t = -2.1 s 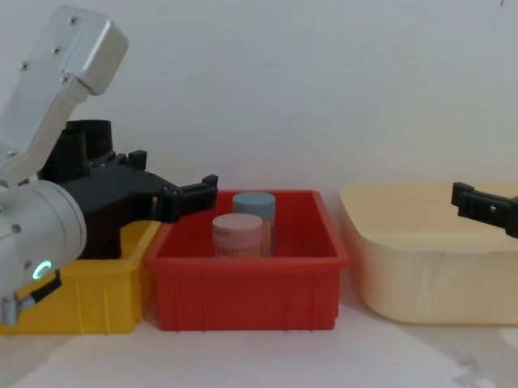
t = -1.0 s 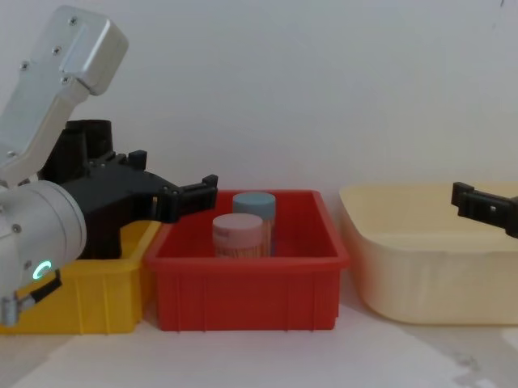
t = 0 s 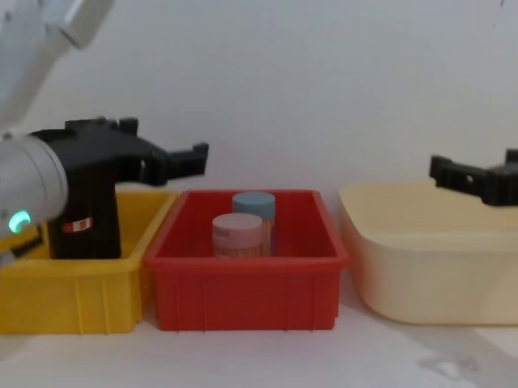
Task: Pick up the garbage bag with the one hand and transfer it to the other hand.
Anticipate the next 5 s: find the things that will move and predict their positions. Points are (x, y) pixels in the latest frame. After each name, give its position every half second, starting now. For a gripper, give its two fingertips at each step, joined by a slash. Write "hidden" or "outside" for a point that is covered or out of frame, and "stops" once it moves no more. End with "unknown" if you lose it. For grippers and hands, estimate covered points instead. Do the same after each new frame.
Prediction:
left gripper: (202, 158)/(129, 130) (117, 95)/(44, 72) (10, 108)/(0, 87) (6, 131)/(0, 115) (25, 141)/(2, 131) (44, 150)/(4, 148) (59, 159)/(22, 154) (74, 168)/(40, 160) (84, 174)/(51, 163) stops
right gripper: (435, 168)/(511, 161) (359, 115)/(432, 111) (282, 115)/(344, 112) (256, 117)/(301, 115) (238, 127)/(283, 122) (219, 136)/(265, 130) (222, 158)/(267, 152) (224, 180)/(269, 174) (222, 200)/(265, 193) (211, 217)/(254, 207) (203, 229)/(244, 219)

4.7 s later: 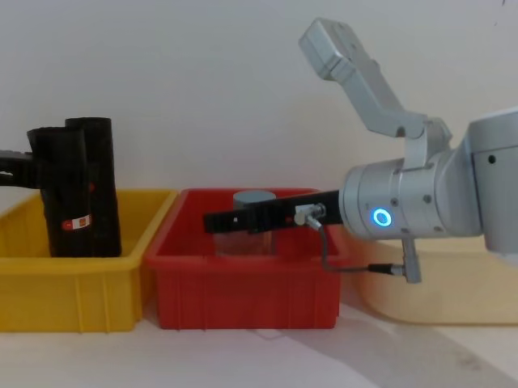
black garbage bag roll: (67, 214) (67, 214) (60, 211) (58, 211) (57, 208) (73, 131) (105, 53) (186, 46) (250, 55) (302, 60) (345, 55)
toothpick jar with pink lid: (238, 258) (238, 258) (237, 257) (236, 257) (236, 256) (244, 201) (268, 136) (349, 85) (430, 65) (473, 97) (484, 136)
left gripper: (84, 174)/(52, 163) (84, 174)/(52, 163) (76, 174)/(63, 167) (74, 174)/(65, 167) (74, 171)/(65, 165) (90, 88)/(81, 83) (122, 5)/(113, 1) (205, 2)/(198, 0) (271, 12)/(265, 10) (325, 14)/(319, 10) (369, 8)/(364, 3)
right gripper: (207, 224)/(249, 213) (200, 233)/(241, 222) (205, 233)/(221, 227) (205, 233)/(216, 229) (205, 232)/(216, 227) (213, 175)/(223, 171) (237, 109)/(247, 106) (316, 61)/(328, 58) (396, 45)/(408, 41) (439, 78)/(451, 74) (448, 102)/(467, 96)

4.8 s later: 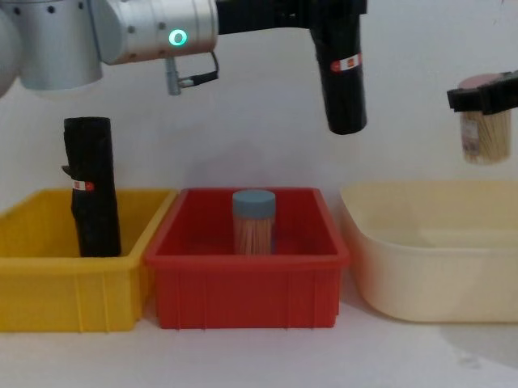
black garbage bag roll: (339, 53) (353, 58) (367, 64) (376, 68) (376, 68) (376, 69) (375, 69) (372, 69) (369, 69) stops
toothpick jar with pink lid: (485, 119) (482, 161) (479, 203) (478, 229) stops
left gripper: (363, 4)/(357, 0) (378, 13)/(374, 9) (393, 21)/(392, 17) (403, 27)/(403, 23) (403, 27)/(403, 23) (404, 27)/(404, 23) (404, 27)/(405, 23) (403, 27)/(405, 23) (404, 27)/(401, 23) (407, 27)/(385, 20) (411, 28)/(369, 17)
right gripper: (451, 100)/(462, 96) (444, 106)/(475, 95) (437, 111)/(488, 94) (422, 113)/(484, 93) (393, 110)/(454, 90) (365, 106)/(425, 88) (350, 102)/(398, 87) (345, 96)/(373, 88) (340, 92)/(353, 89) stops

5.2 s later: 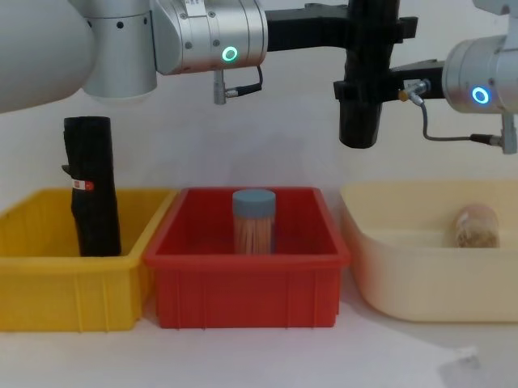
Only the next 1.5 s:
black garbage bag roll: (367, 69) (379, 67) (435, 61) (512, 162)
right gripper: (337, 91)/(350, 88) (349, 90)/(362, 86) (406, 82)/(418, 78) (474, 82)/(499, 75)

